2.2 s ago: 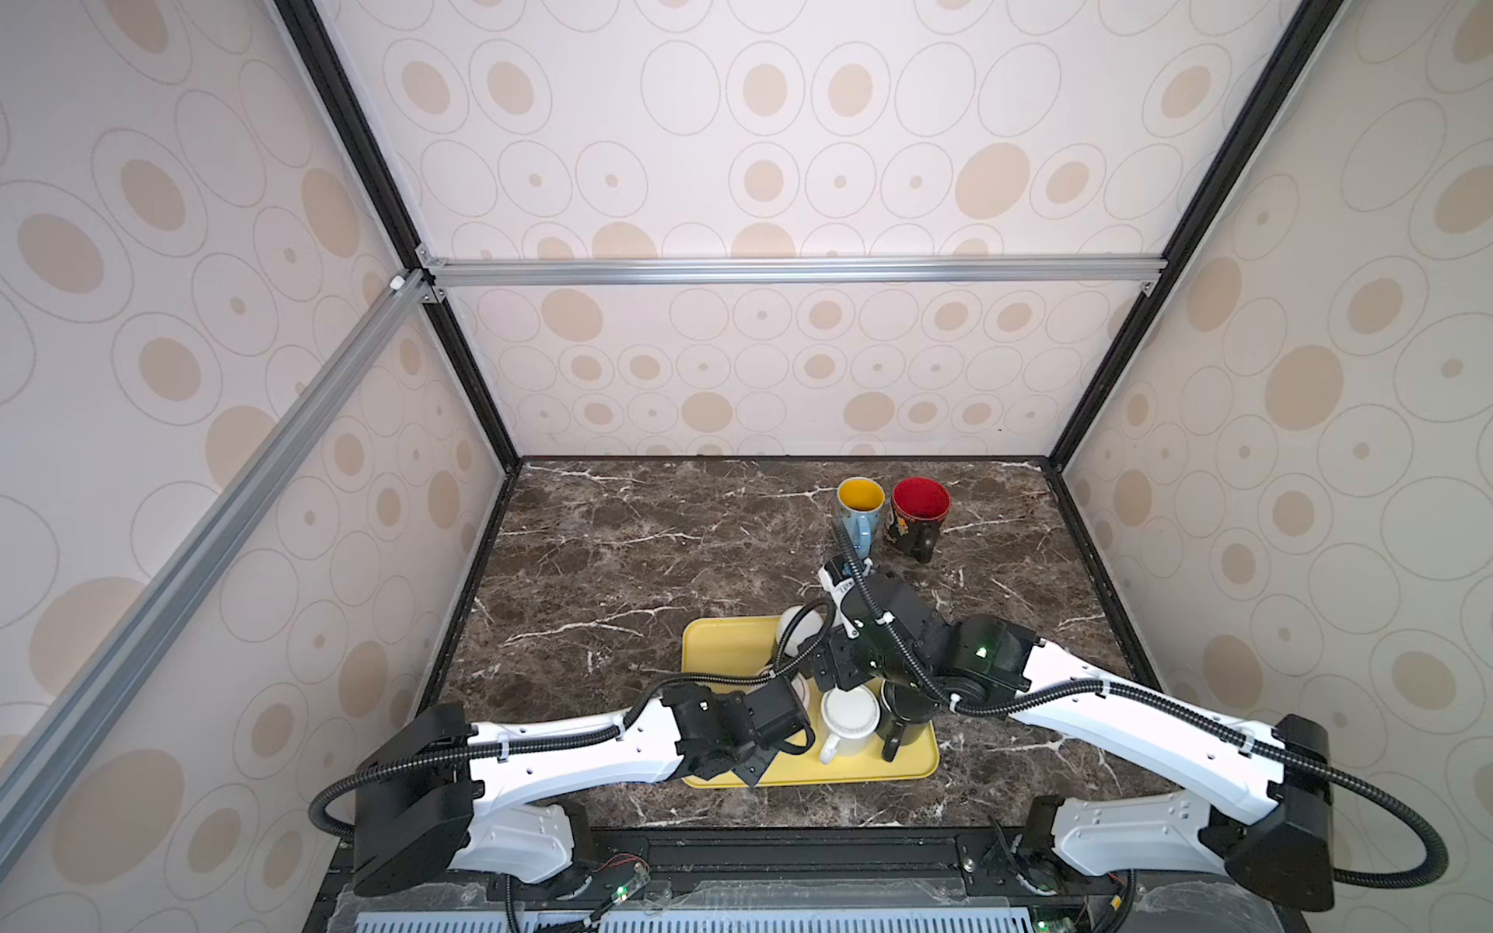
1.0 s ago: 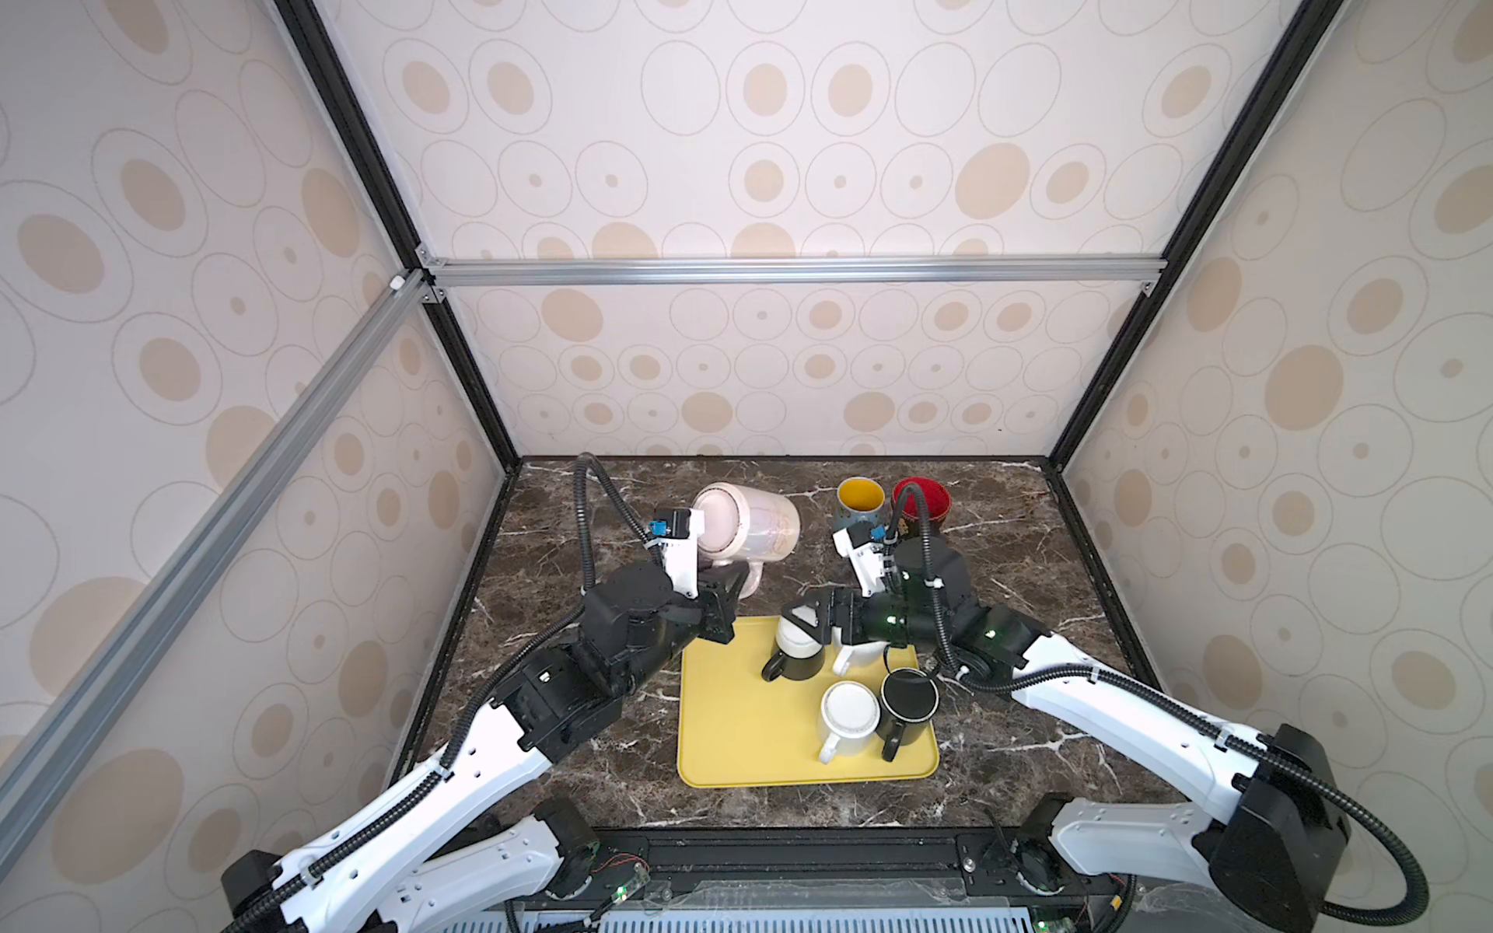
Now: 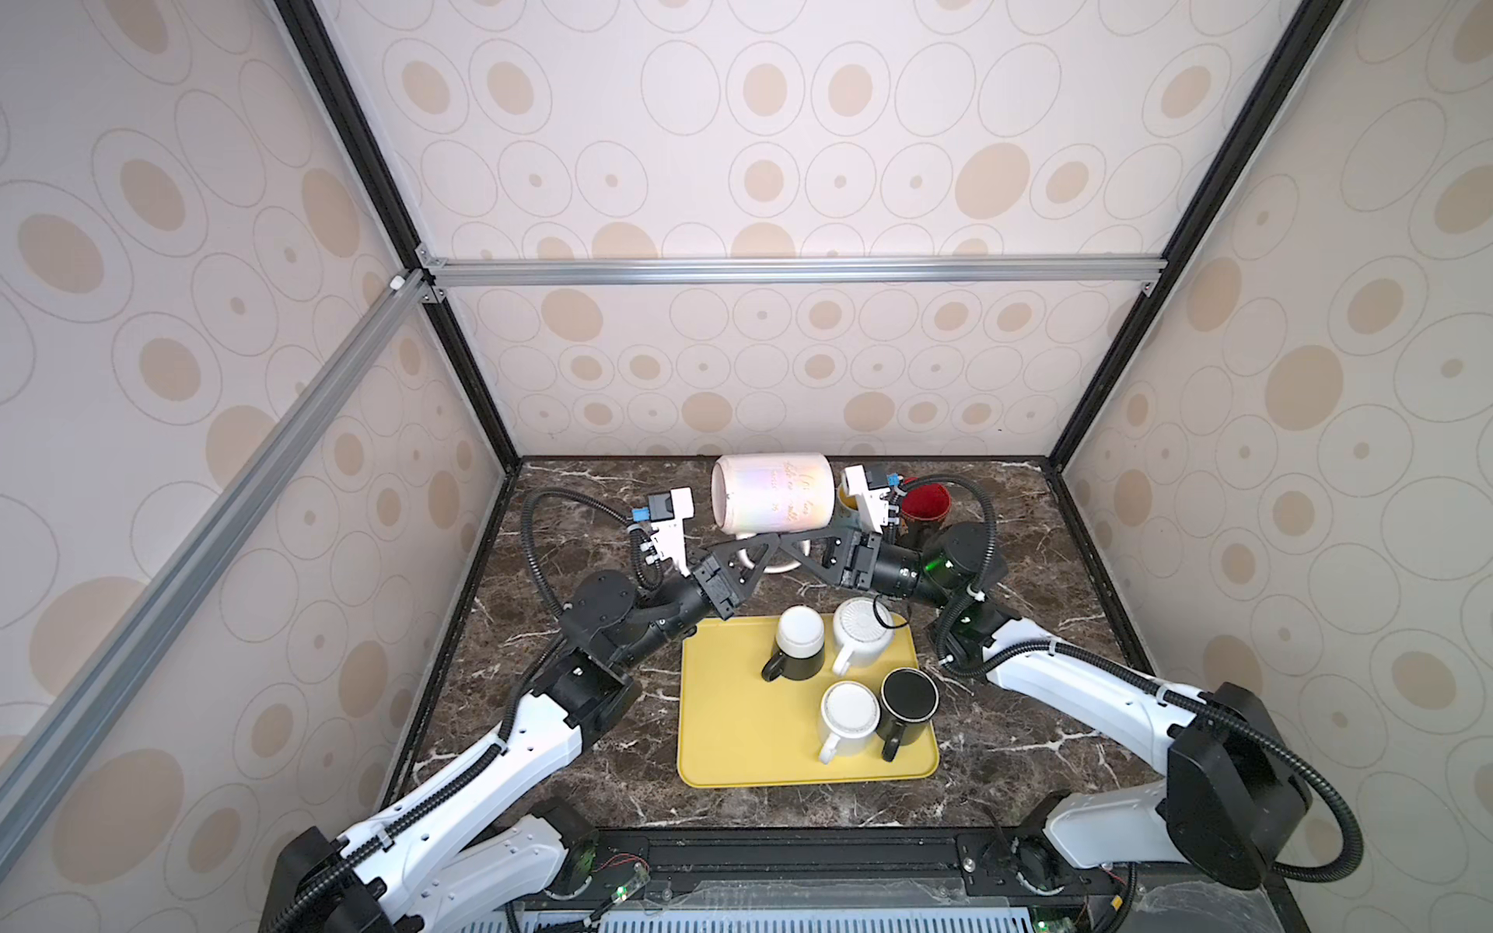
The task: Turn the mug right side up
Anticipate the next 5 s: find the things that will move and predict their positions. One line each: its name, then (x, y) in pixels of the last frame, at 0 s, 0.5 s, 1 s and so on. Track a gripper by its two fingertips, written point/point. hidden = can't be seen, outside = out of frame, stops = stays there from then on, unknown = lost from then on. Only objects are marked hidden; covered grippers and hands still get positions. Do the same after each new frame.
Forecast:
pale pink mug: (772, 497) (763, 497) (764, 515) (795, 509) (795, 502) (793, 506) (805, 508) (813, 510) stops
robot's left gripper: (771, 540)/(775, 541) (759, 536)/(773, 535) (646, 548)/(698, 531) (653, 584)/(710, 569) (662, 588)/(718, 575) (670, 601)/(725, 590) stops
robot's right gripper: (781, 543)/(778, 543) (777, 540)/(776, 541) (777, 549)/(780, 550) (808, 541)/(816, 540) (808, 522)/(816, 520) (799, 528)/(808, 525) (804, 527)/(812, 524) (815, 523)/(823, 521) (816, 533)/(825, 532) stops

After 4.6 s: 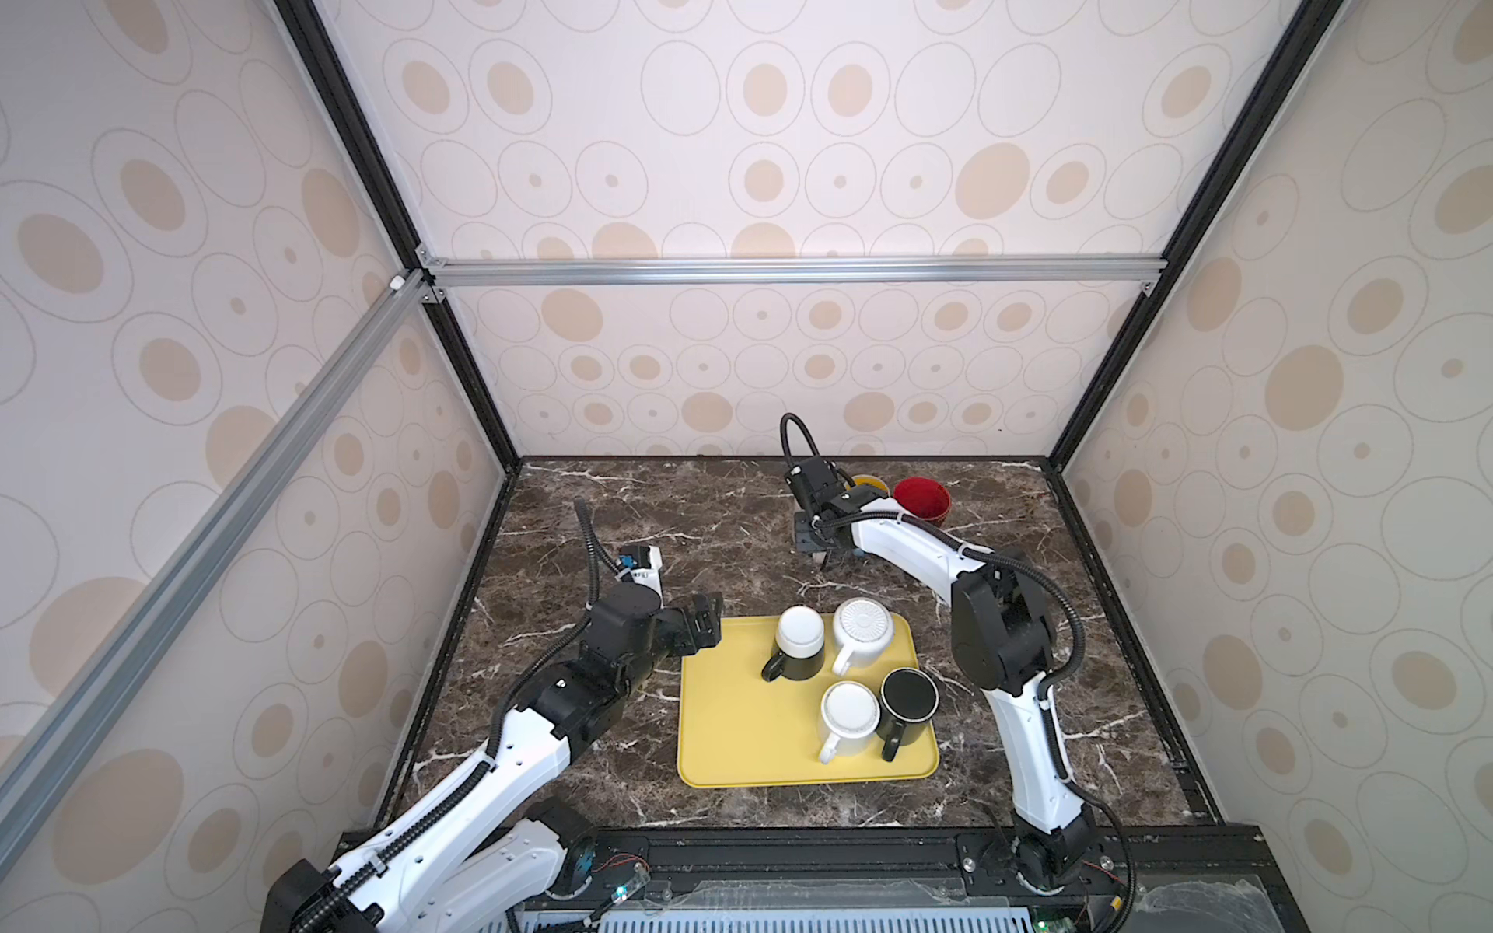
robot's left gripper: (663, 606)/(717, 595) (663, 605)/(717, 595) (658, 595)/(714, 587) (676, 578)/(731, 573) (724, 626)/(778, 642) (748, 641)/(790, 660) (758, 653)/(793, 671) (766, 652)/(792, 666) (773, 661)/(793, 673) stops
robot's right gripper: (817, 534)/(825, 533) (807, 532)/(833, 533) (805, 513)/(849, 513) (826, 553)/(875, 548) (850, 601)/(892, 591) (850, 602)/(887, 595) (836, 611)/(872, 603) stops

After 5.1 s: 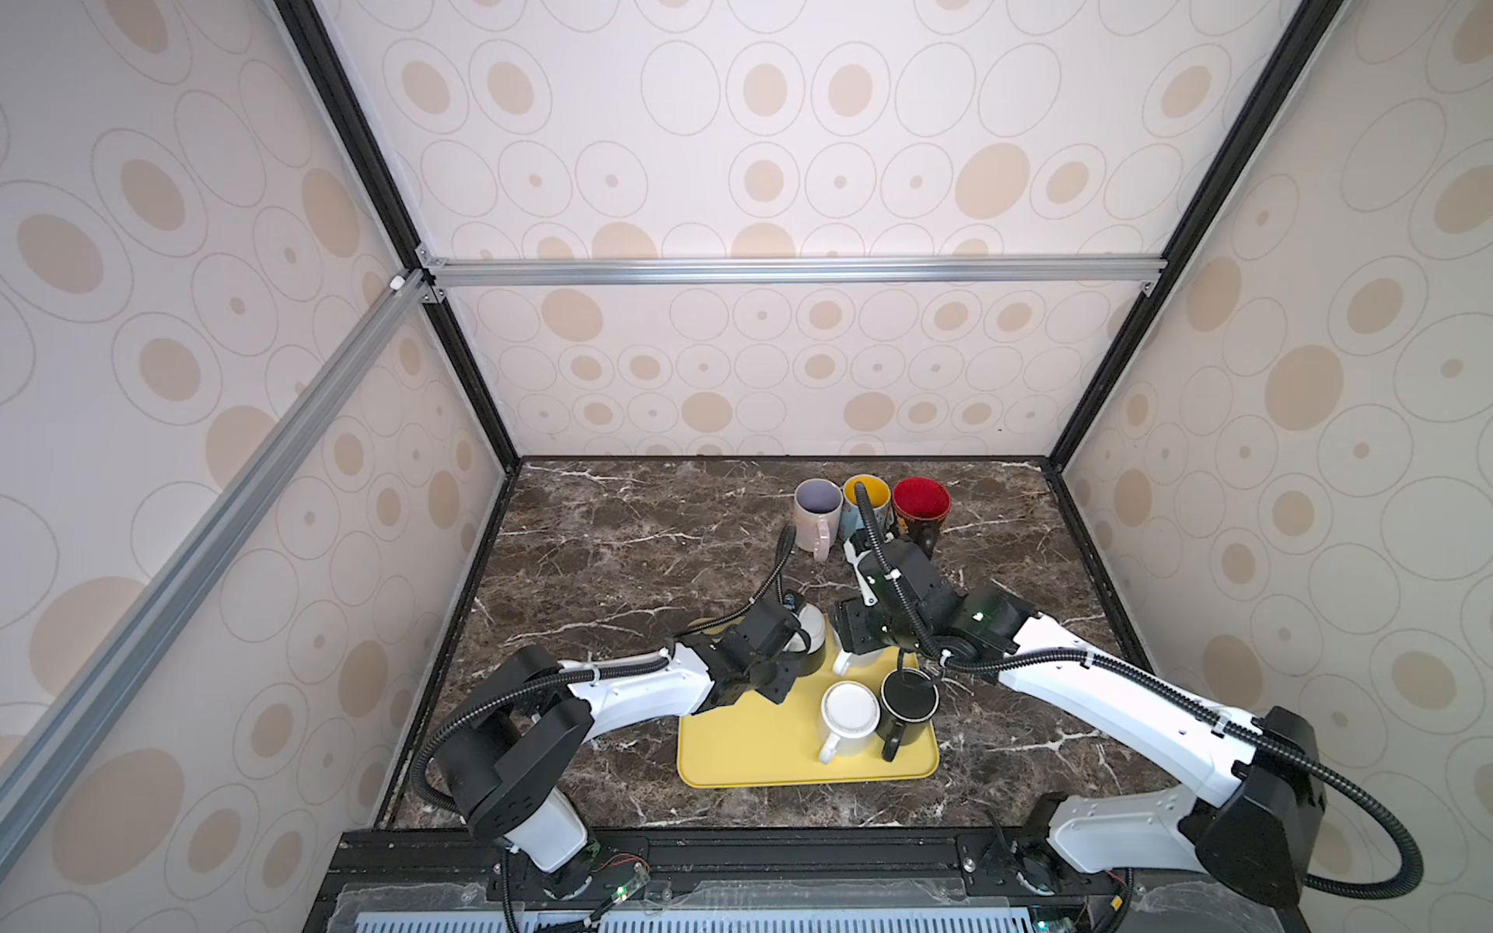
black mug with white base: (800, 641) (795, 635) (773, 611) (751, 568) (752, 516) (762, 502) (761, 499) (755, 494) (751, 490) (745, 481) (757, 489)
robot's left gripper: (778, 658)/(791, 665) (781, 654)/(786, 657) (756, 639)/(761, 642) (738, 599)/(744, 601) (744, 548)/(750, 548) (761, 542)/(763, 542) (765, 542)/(766, 541) (766, 539)/(766, 539) (766, 534)/(766, 534) (764, 529)/(765, 528) (689, 556)/(731, 547)
robot's right gripper: (833, 616)/(865, 607) (833, 617)/(859, 610) (825, 625)/(848, 617) (824, 619)/(849, 611) (817, 610)/(843, 598) (813, 562)/(817, 556) (799, 537)/(795, 536) (786, 531)/(782, 531) (772, 526)/(770, 527) (764, 521)/(764, 522) (779, 524)/(779, 525)

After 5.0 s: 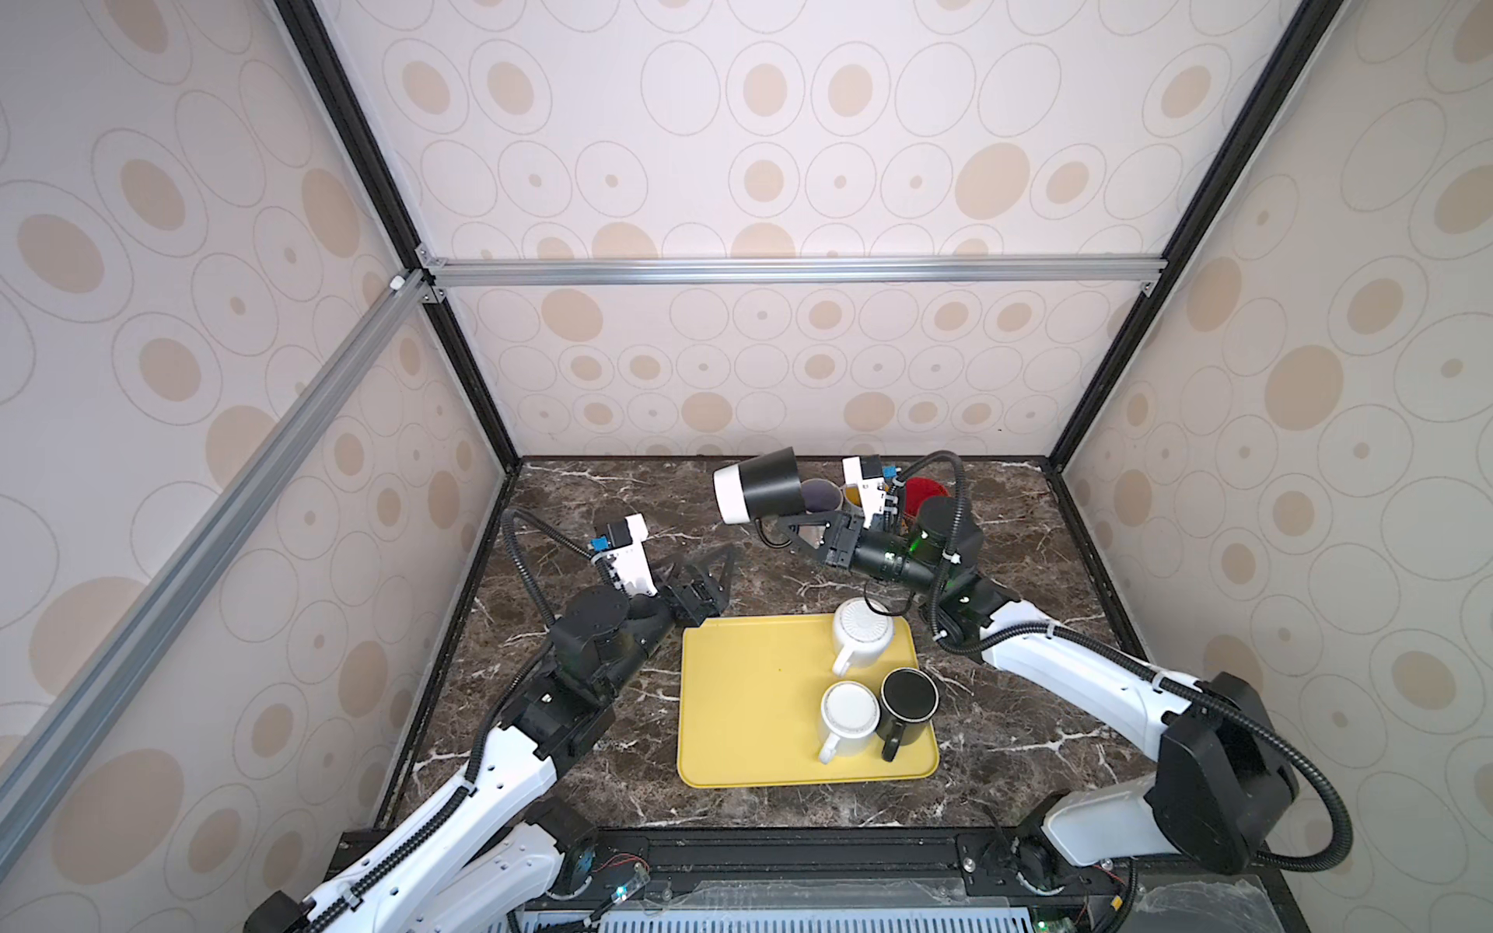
robot's left gripper: (686, 557)/(729, 548) (685, 567)/(734, 560) (692, 576)/(741, 571) (689, 581)/(741, 578) (685, 584)/(737, 580) (683, 591)/(735, 588) (682, 595)/(733, 592) (682, 598)/(732, 596) (684, 597)/(734, 597) (692, 593)/(742, 590) (714, 605)/(767, 609)
robot's right gripper: (780, 524)/(781, 525) (774, 536)/(776, 537) (776, 537)/(780, 538) (775, 529)/(780, 529) (767, 524)/(772, 524) (772, 536)/(777, 535) (772, 532)/(777, 531) (769, 536)/(779, 535) (763, 533)/(788, 529) (777, 516)/(803, 512) (804, 561)/(829, 555)

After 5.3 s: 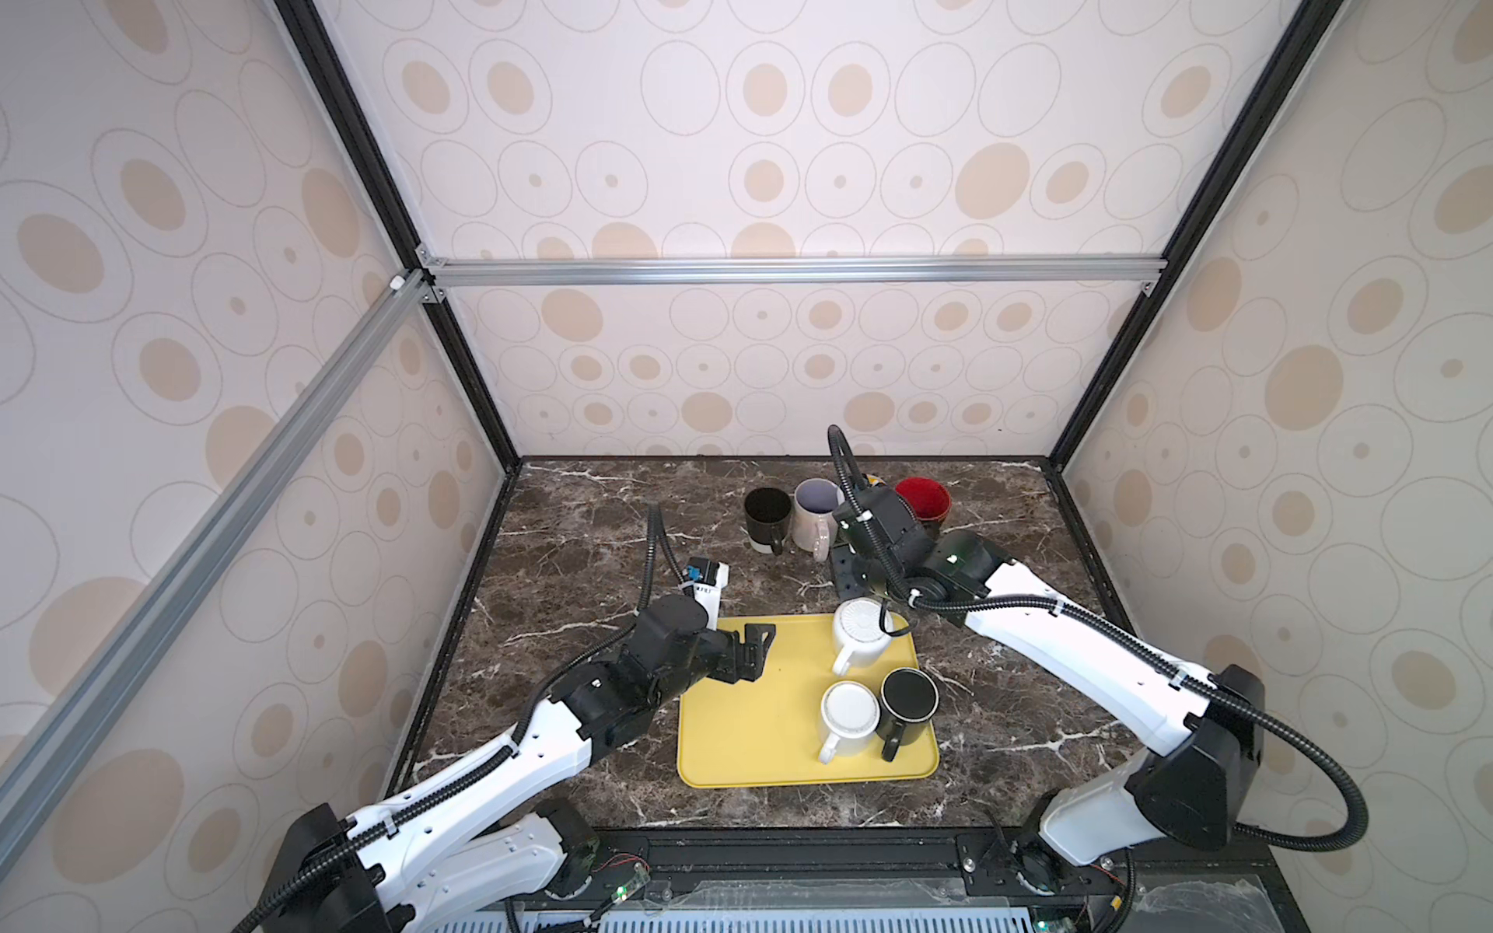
white mug with red interior: (849, 716) (849, 716) (849, 716) (849, 715) (849, 712) (849, 706) (817, 673) (751, 611) (744, 602) (744, 597) (754, 560)
robot's left gripper: (722, 621)/(774, 630) (766, 697)/(805, 721) (796, 722)/(836, 754) (809, 722)/(843, 750) (822, 731)/(843, 749) (827, 733)/(832, 738) (797, 709)/(804, 713) (743, 645)/(750, 647) (738, 634)/(745, 635) (739, 627)/(746, 628) (748, 594)/(754, 594)
robot's right gripper: (836, 561)/(861, 555) (860, 577)/(885, 570) (883, 583)/(909, 578) (883, 590)/(909, 586) (883, 596)/(908, 592) (884, 597)/(906, 594) (880, 598)/(899, 596) (856, 598)/(871, 596) (831, 609)/(845, 606) (814, 626)/(827, 624) (780, 615)/(788, 615)

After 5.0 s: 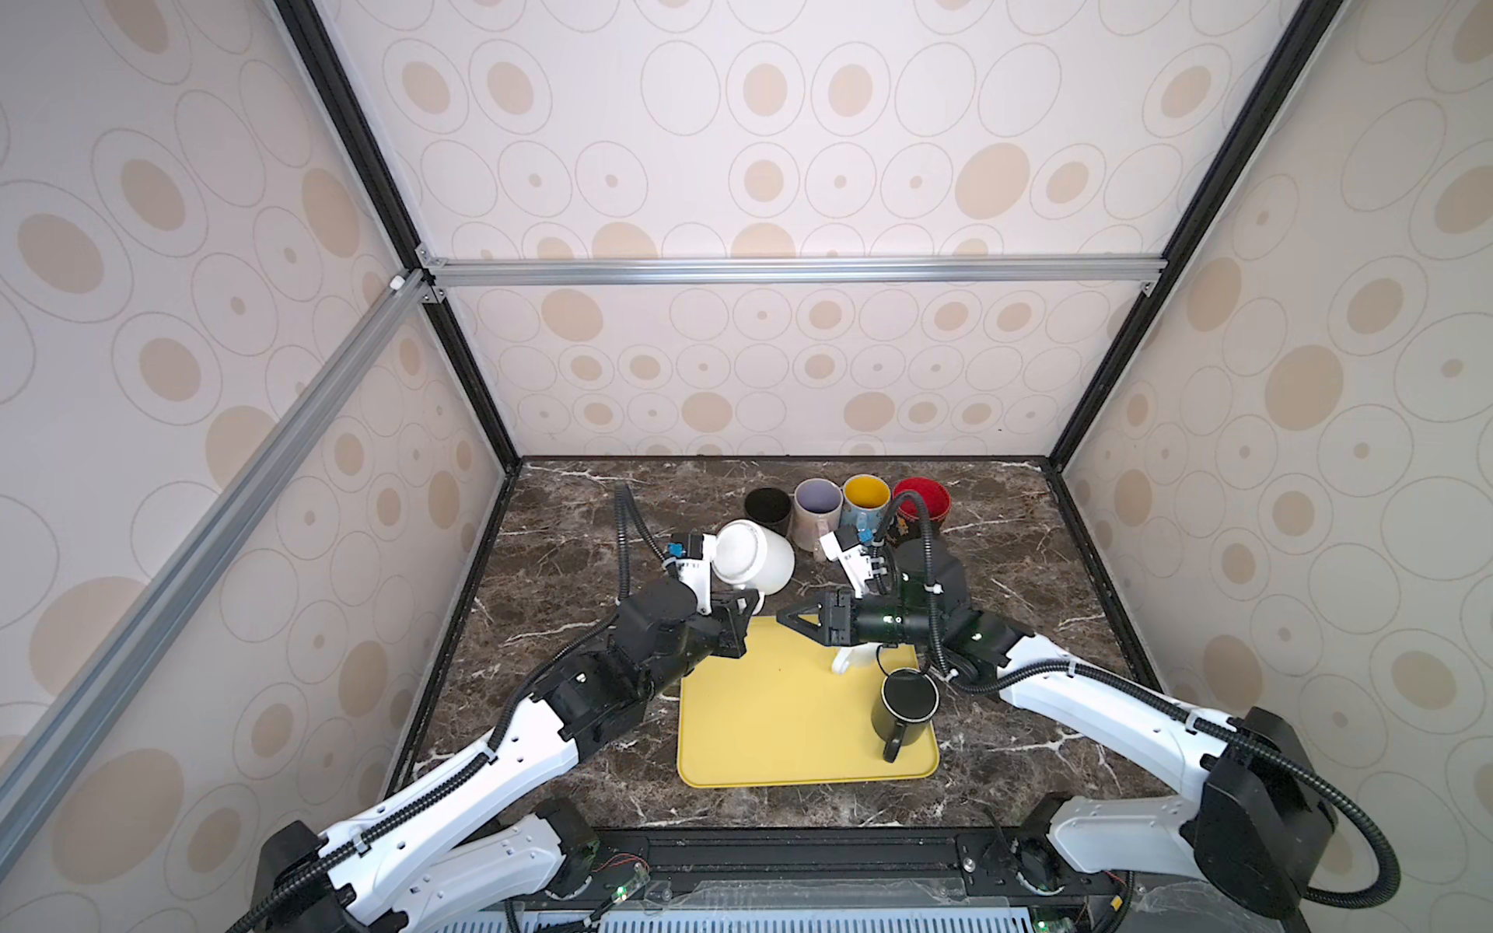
white mug with red interior: (754, 560) (758, 550) (763, 539) (761, 532) (756, 521) (745, 526) (737, 528) (731, 525) (722, 514) stops
robot's left gripper: (748, 594)/(754, 594) (758, 587)/(762, 586) (765, 577)/(768, 576) (769, 573)/(771, 573) (769, 562)/(771, 562) (697, 589)/(735, 573) (668, 600)/(720, 587) (660, 615)/(716, 601) (653, 619)/(707, 602) (661, 623)/(714, 607) (669, 629)/(721, 615)
robot's right gripper: (780, 615)/(788, 615) (793, 590)/(792, 593) (789, 588)/(787, 591) (779, 568)/(776, 572) (769, 559)/(767, 561) (758, 563)/(758, 565) (750, 566)/(752, 568) (742, 555)/(747, 555) (728, 530)/(734, 529) stops

